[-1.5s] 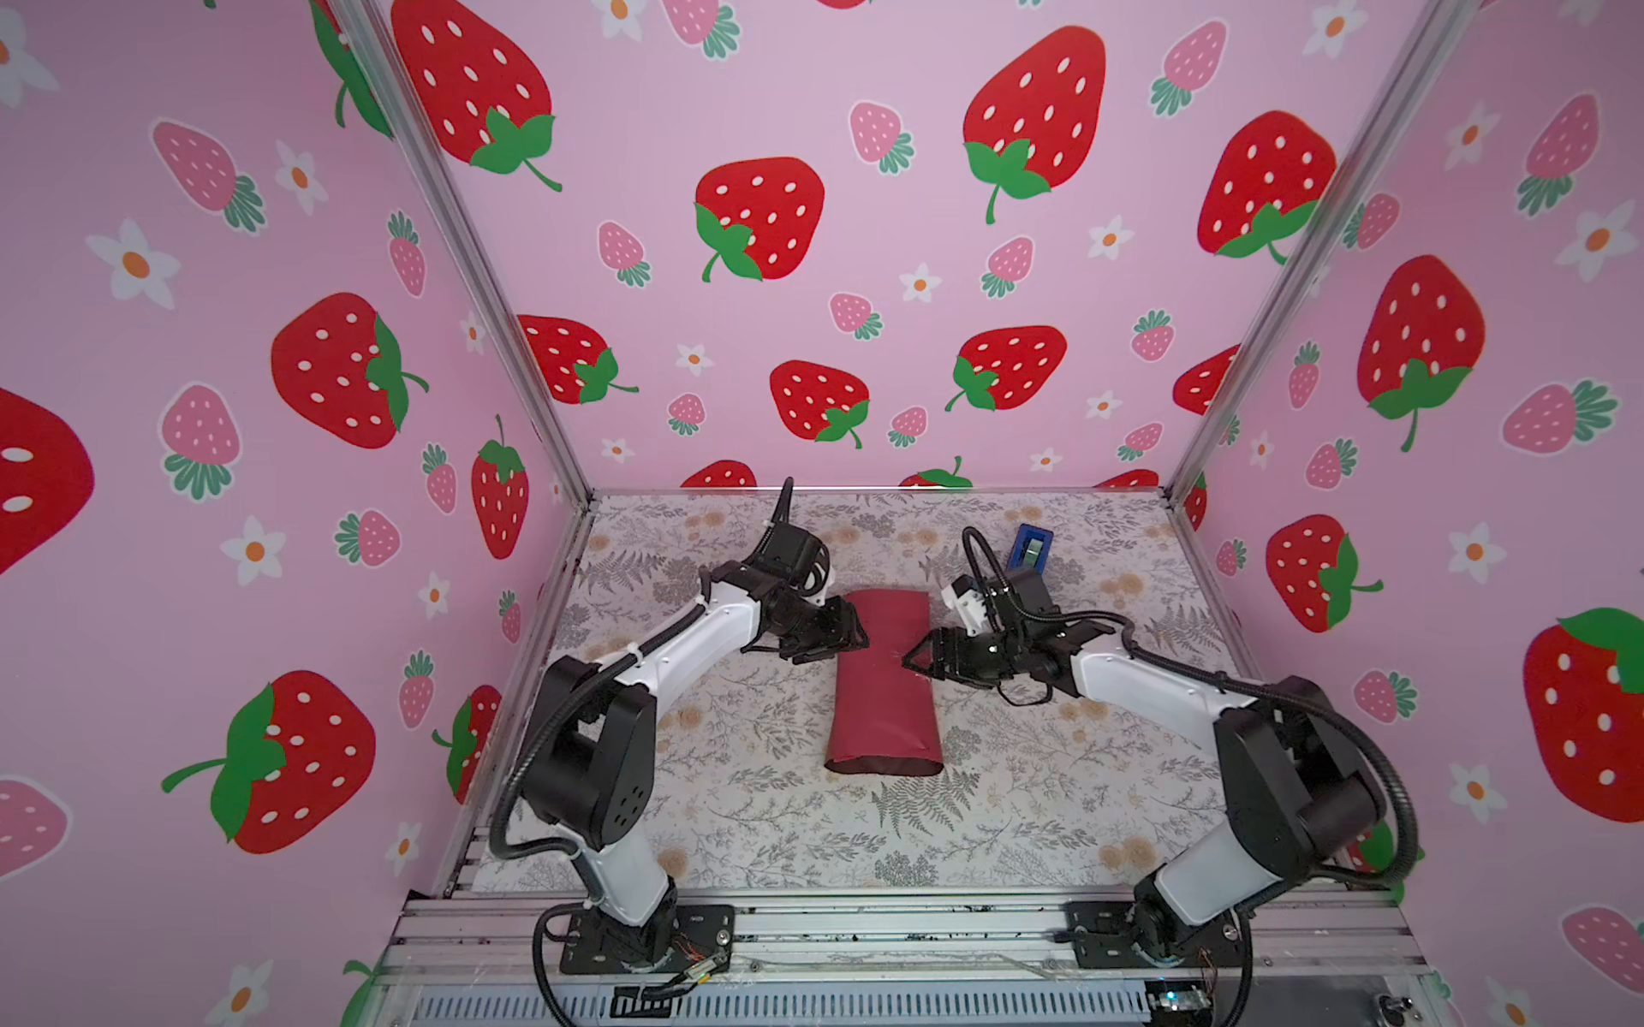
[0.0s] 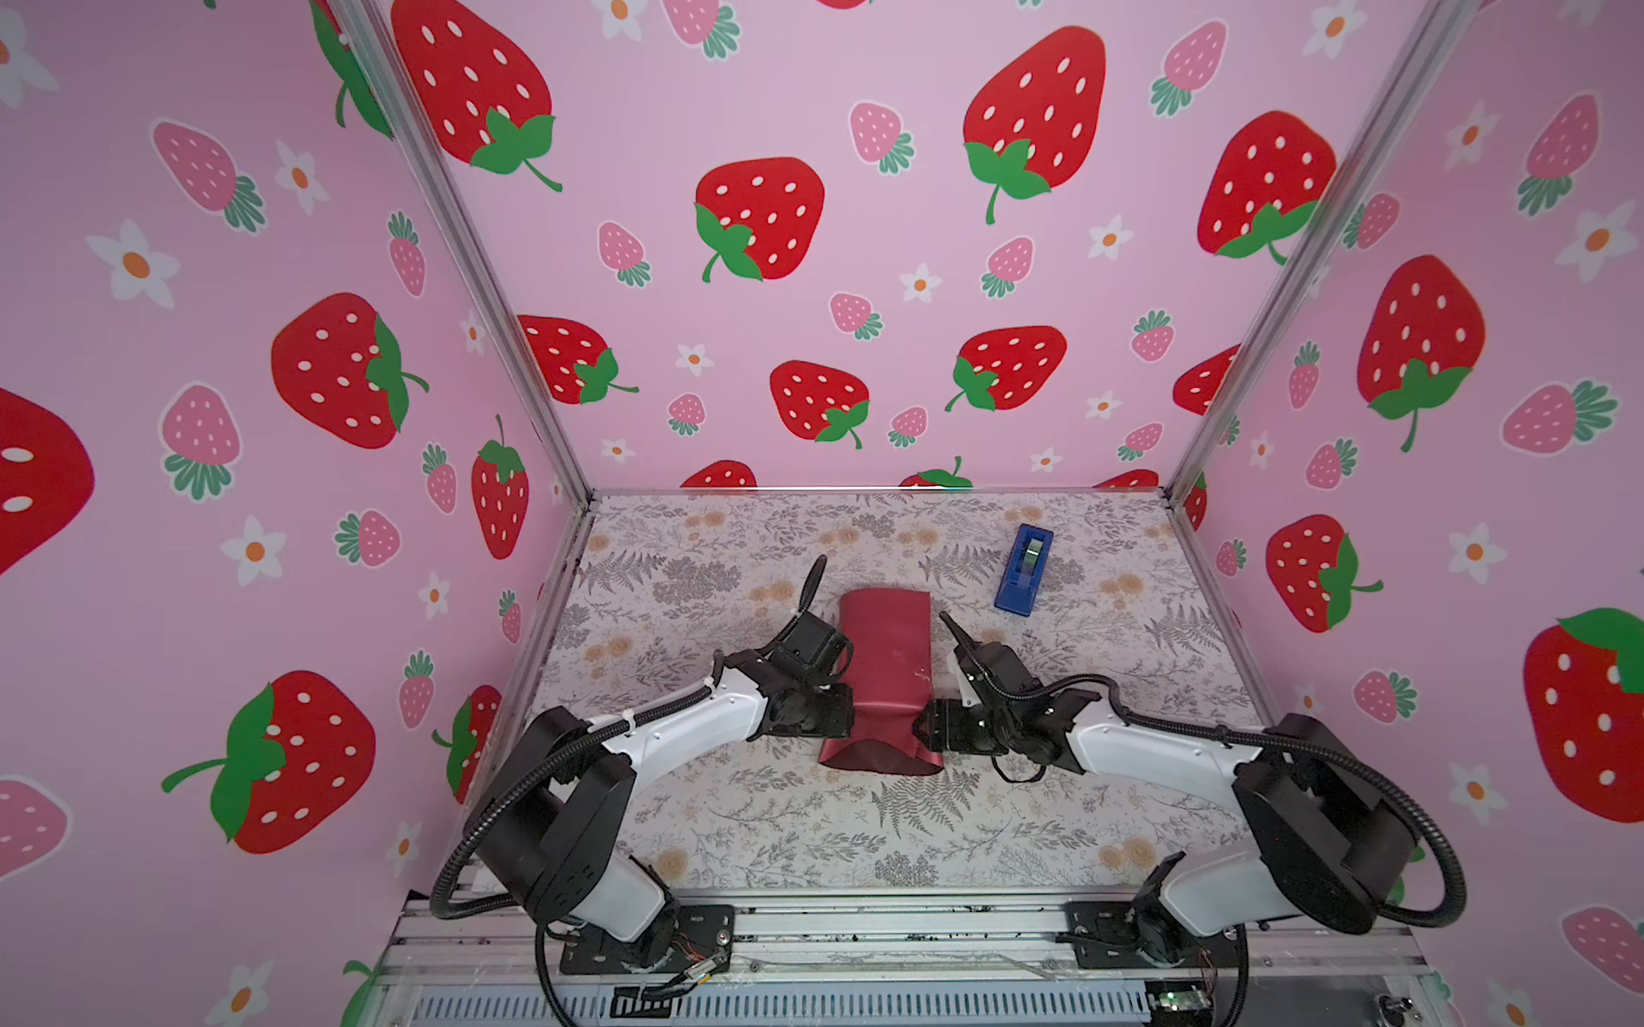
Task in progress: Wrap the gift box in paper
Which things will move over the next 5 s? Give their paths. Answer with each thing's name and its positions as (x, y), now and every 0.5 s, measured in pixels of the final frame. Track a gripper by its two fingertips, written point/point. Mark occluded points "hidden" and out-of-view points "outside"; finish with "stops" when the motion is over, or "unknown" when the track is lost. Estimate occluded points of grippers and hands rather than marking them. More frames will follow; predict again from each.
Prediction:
robot's right gripper: (914, 729)/(950, 733) (914, 721)/(945, 723) (912, 711)/(939, 713) (917, 714)/(922, 714) (920, 714)/(920, 714) (918, 712)/(918, 712) (918, 715)/(932, 714) (916, 708)/(927, 707) stops

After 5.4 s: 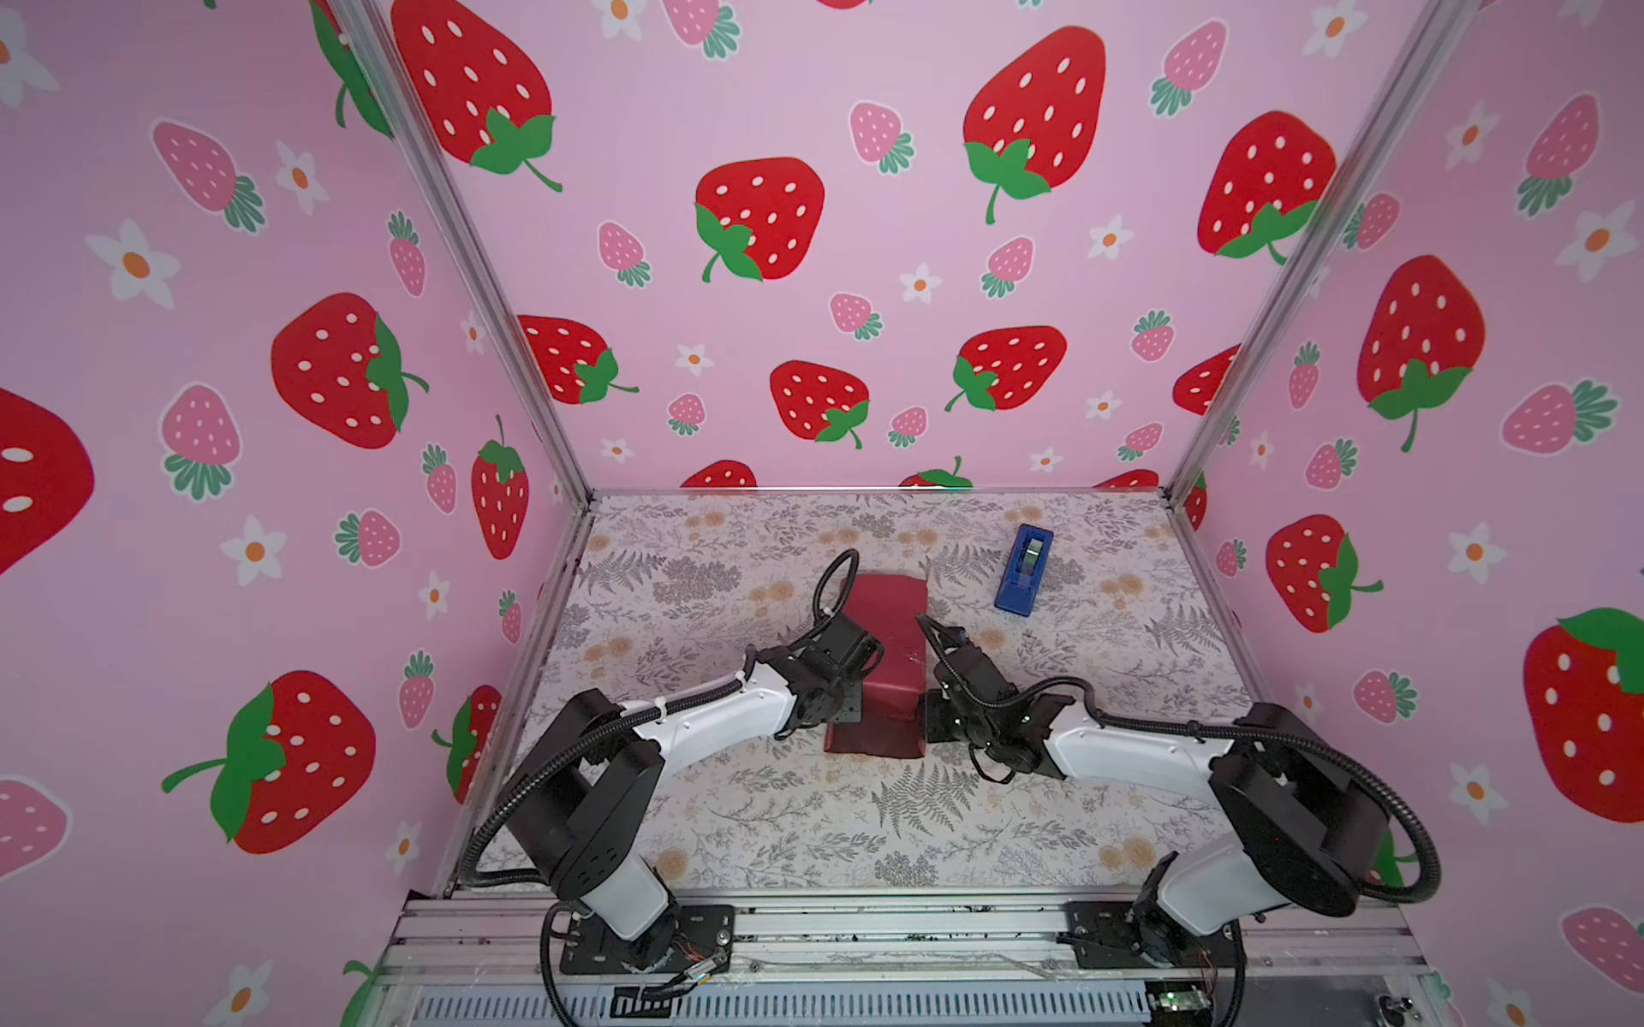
robot's left gripper: (835, 697)/(836, 697) (834, 697)/(835, 697) (833, 698)/(834, 698) (820, 710)/(831, 710) (823, 733)/(824, 733) (821, 734)/(829, 733) (814, 719)/(827, 718) (797, 698)/(806, 696) (819, 710)/(824, 709) (836, 706)/(840, 705) (838, 720)/(841, 719)

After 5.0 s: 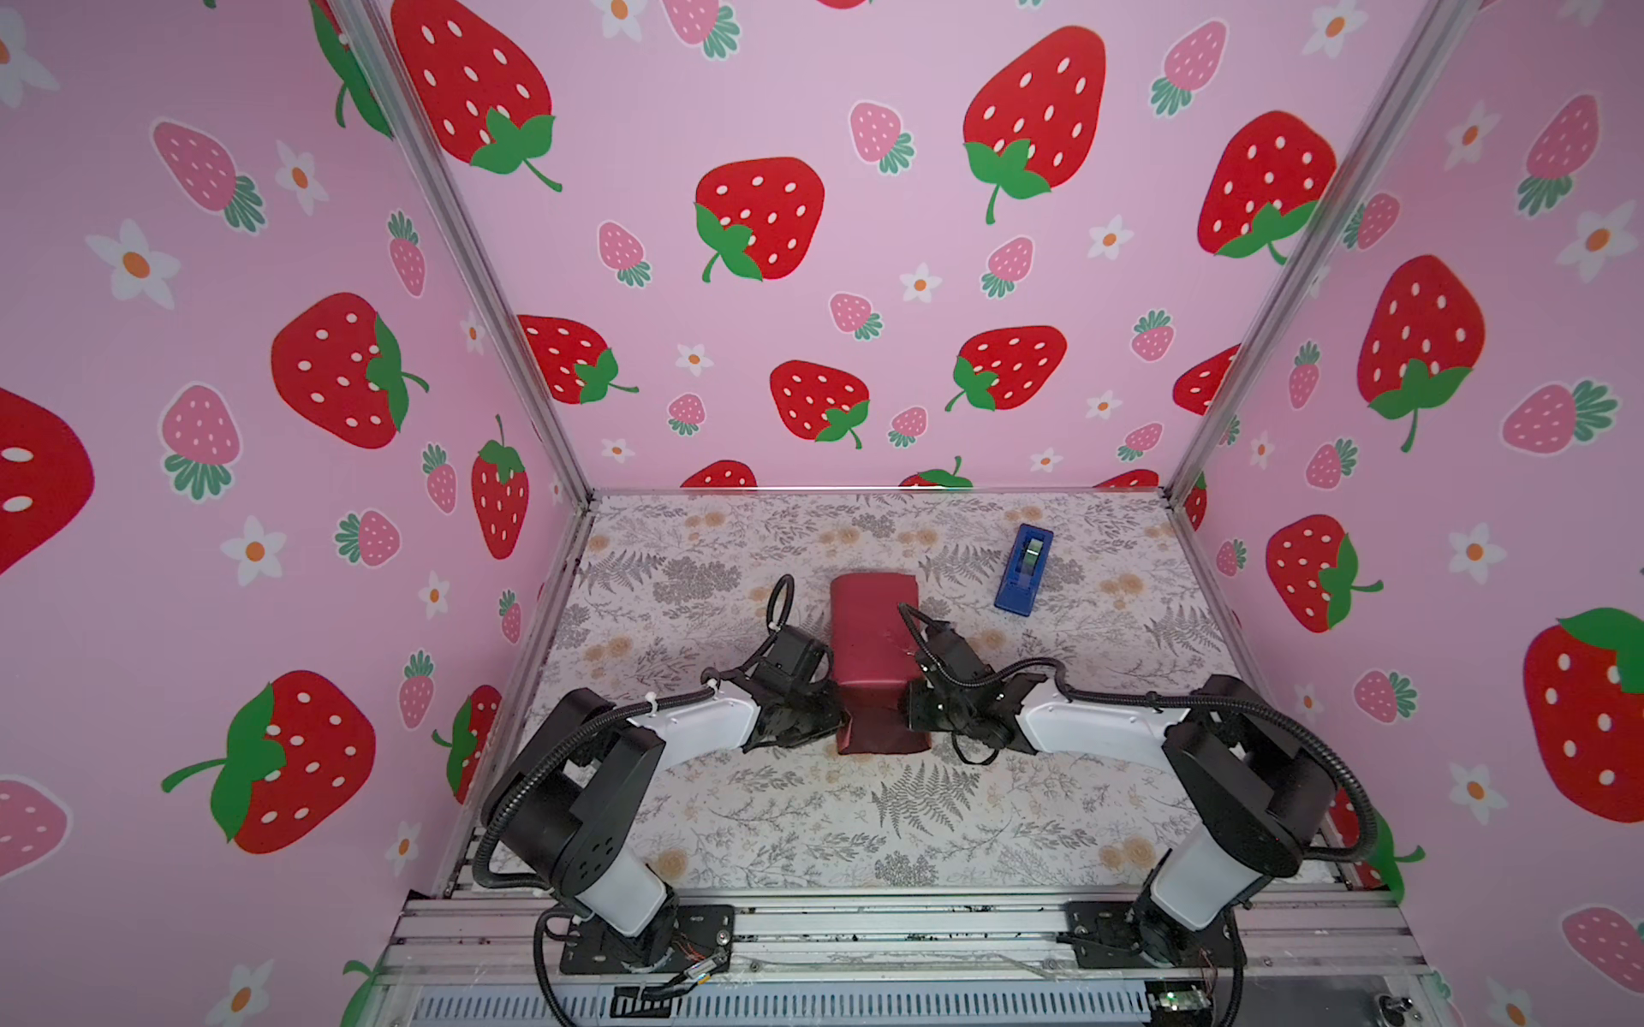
robot's left gripper: (838, 720)/(841, 719) (848, 713)/(850, 712) (857, 716)/(859, 715) (865, 710)/(867, 709) stops
robot's right gripper: (901, 701)/(919, 702) (900, 701)/(917, 702) (899, 701)/(917, 702) (898, 701)/(915, 701) (898, 701)/(915, 701) (901, 709)/(920, 710) (928, 692)/(944, 693) (922, 714)/(926, 714) (903, 708)/(906, 709) (892, 707)/(895, 708) (883, 701)/(886, 702)

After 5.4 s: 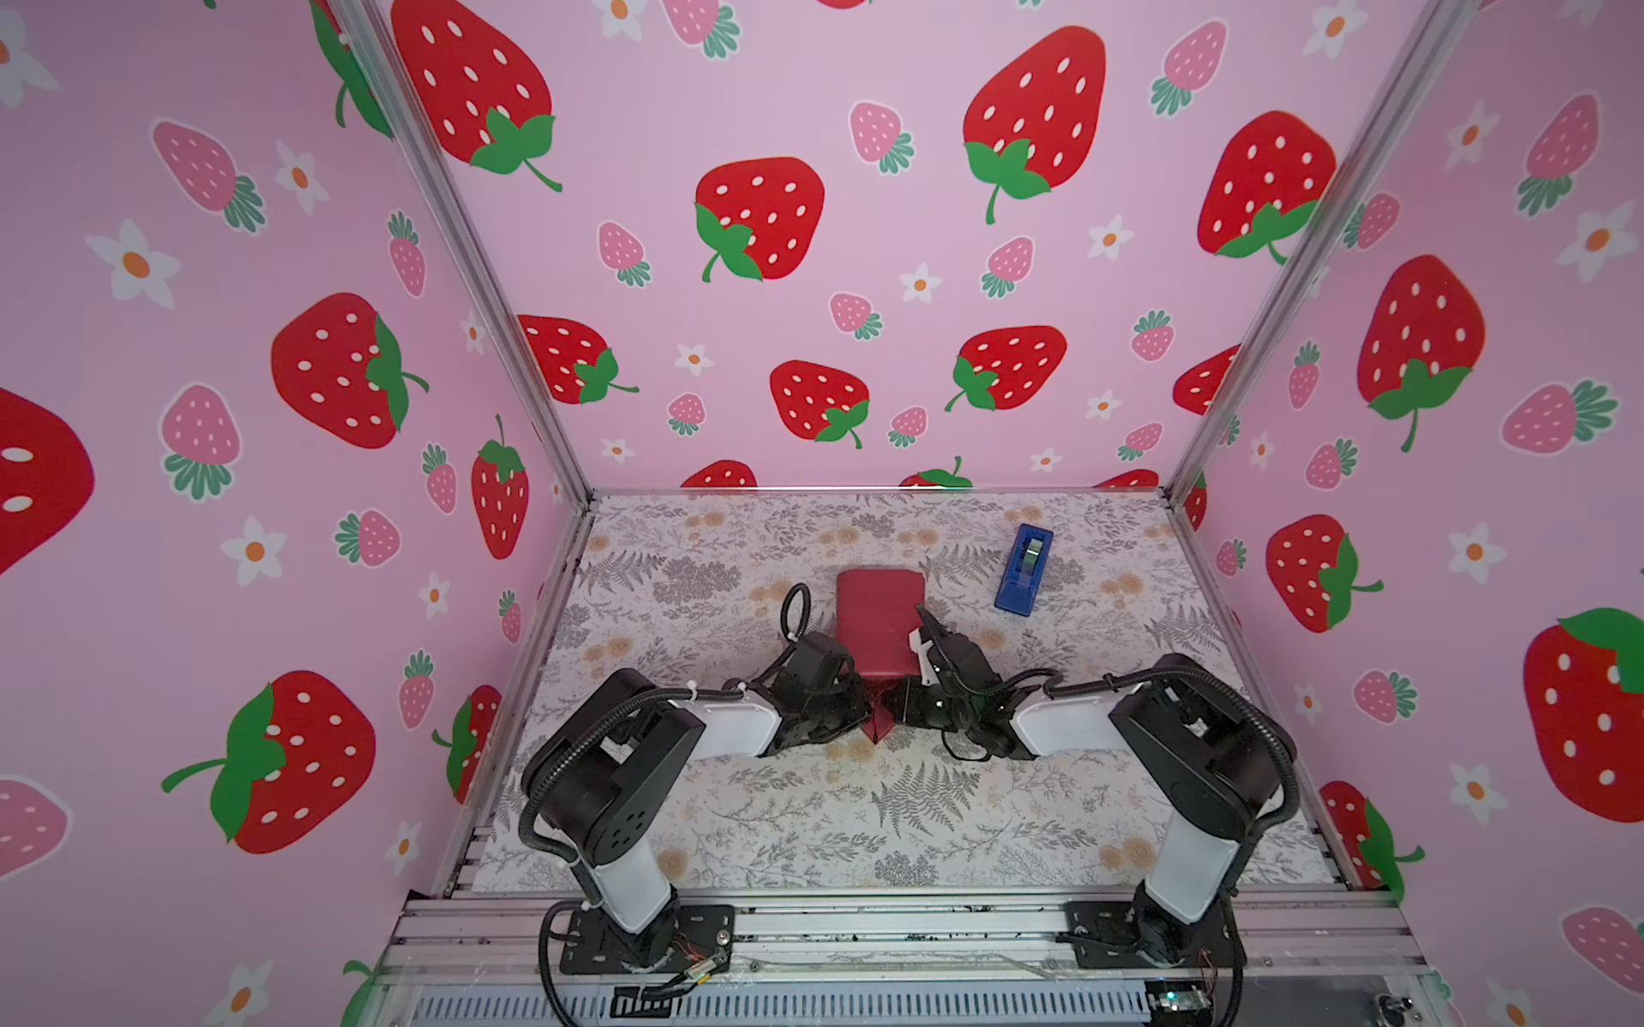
robot's right gripper: (882, 700)/(884, 701) (882, 701)/(883, 701) (881, 701)/(883, 701) (878, 700)/(879, 700) (876, 699)/(876, 699) (876, 699)/(876, 699) (876, 700)/(877, 700) (890, 719)/(902, 724) (883, 741)/(893, 751) (872, 733)/(880, 745) (876, 724)/(884, 736)

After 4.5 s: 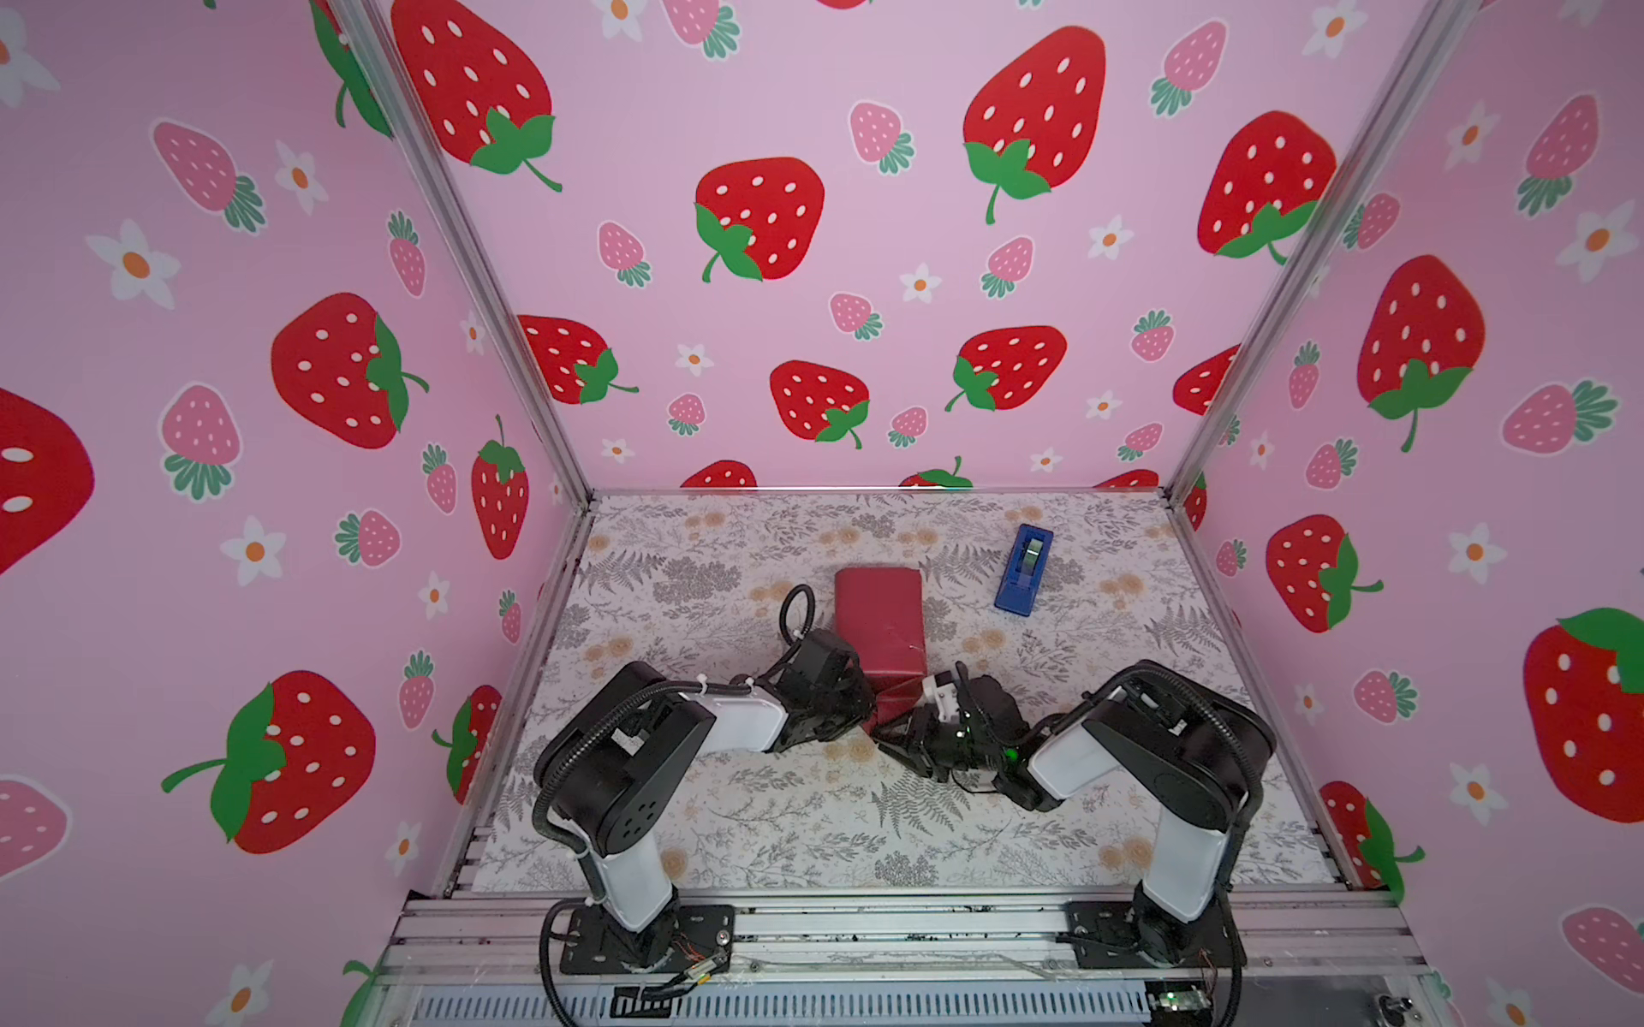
gift box in red wrapping paper: (879, 647) (879, 647) (879, 647) (881, 647) (891, 688) (894, 691) (894, 680) stops
robot's left gripper: (873, 705)/(873, 704) (873, 705)/(873, 704) (873, 705)/(873, 704) (862, 701)/(862, 701) (896, 654)/(897, 654) (913, 703)/(914, 703) (912, 704)/(912, 704) (912, 704)/(912, 704) (886, 691)/(886, 691) (821, 624)/(856, 639) (851, 690)/(878, 742)
robot's right gripper: (872, 733)/(880, 745) (876, 724)/(884, 736) (881, 725)/(884, 729) (884, 731)/(884, 731) (903, 780)/(903, 780) (907, 783)/(907, 783) (903, 760)/(903, 760) (901, 740)/(901, 740) stops

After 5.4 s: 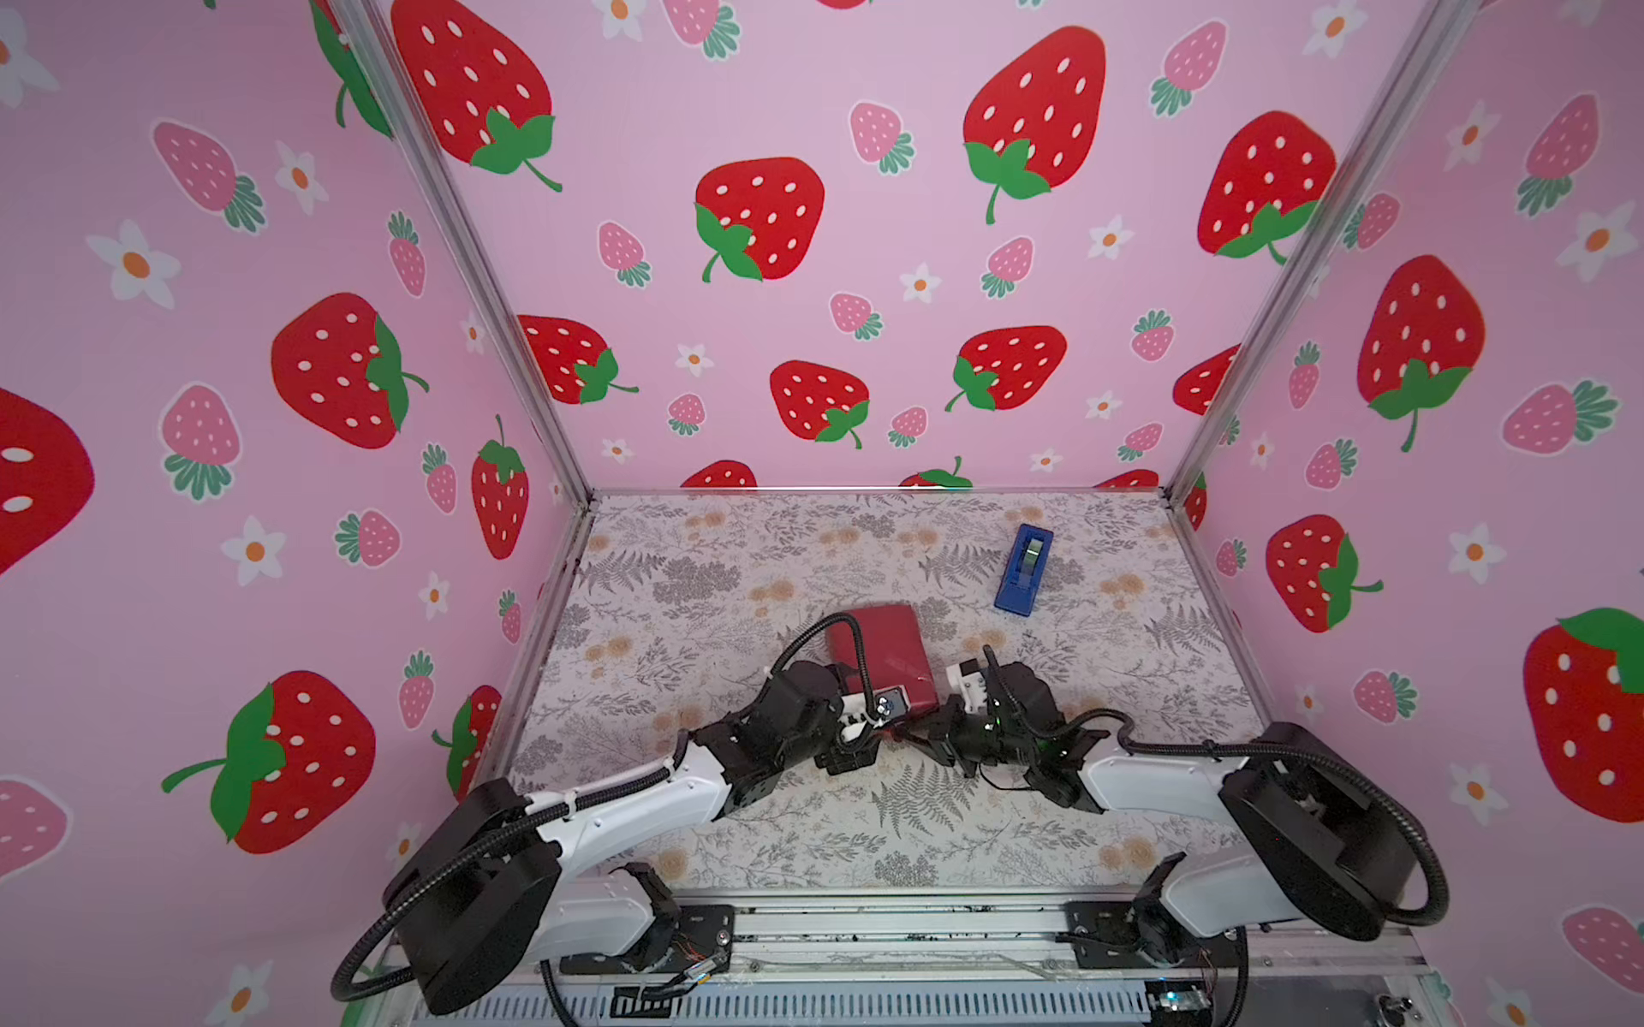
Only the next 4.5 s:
robot's right gripper: (898, 730)/(898, 730) (898, 730)/(898, 730) (898, 729)/(899, 732) (913, 743)/(919, 751) (900, 740)/(900, 740) (893, 727)/(893, 727) (892, 730)/(892, 730) (892, 728)/(892, 728) (977, 676)/(977, 677) (1059, 617)/(1060, 619)

